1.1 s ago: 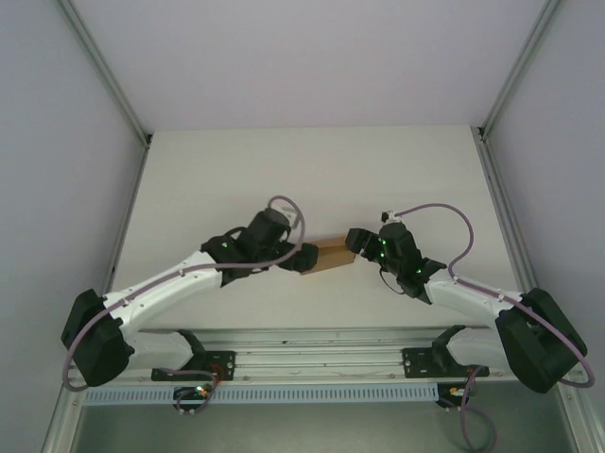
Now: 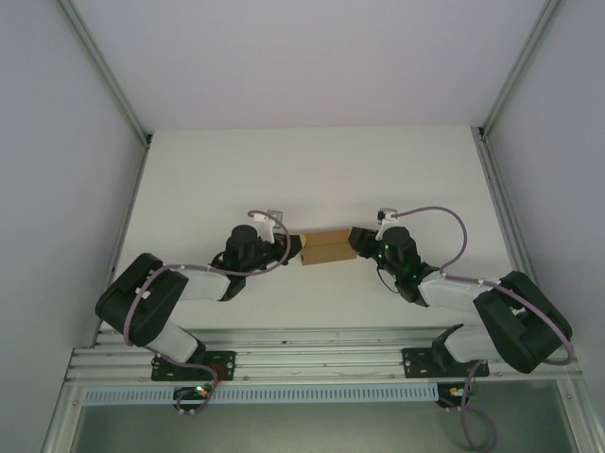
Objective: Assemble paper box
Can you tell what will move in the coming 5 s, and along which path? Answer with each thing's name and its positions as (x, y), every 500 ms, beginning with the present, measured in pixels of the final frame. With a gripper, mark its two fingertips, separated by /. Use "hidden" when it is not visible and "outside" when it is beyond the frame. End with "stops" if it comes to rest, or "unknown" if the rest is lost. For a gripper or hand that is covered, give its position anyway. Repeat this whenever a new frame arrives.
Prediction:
robot's left gripper: (302, 238)/(304, 239) (303, 235)/(305, 236) (284, 228)/(313, 230) (205, 210)/(238, 201) (182, 229)/(216, 217) (178, 232)/(212, 219) (178, 236)/(212, 224) (177, 236)/(211, 225) (168, 232)/(202, 224) (170, 228)/(203, 221) (168, 219)/(201, 213)
robot's right gripper: (353, 230)/(361, 231) (354, 228)/(357, 228) (345, 219)/(371, 217) (331, 250)/(341, 218) (332, 256)/(331, 226) (333, 244)/(332, 232) (334, 232)/(335, 218) (337, 264)/(340, 230) (394, 208)/(429, 198) (400, 216)/(432, 212) (401, 204)/(434, 202)

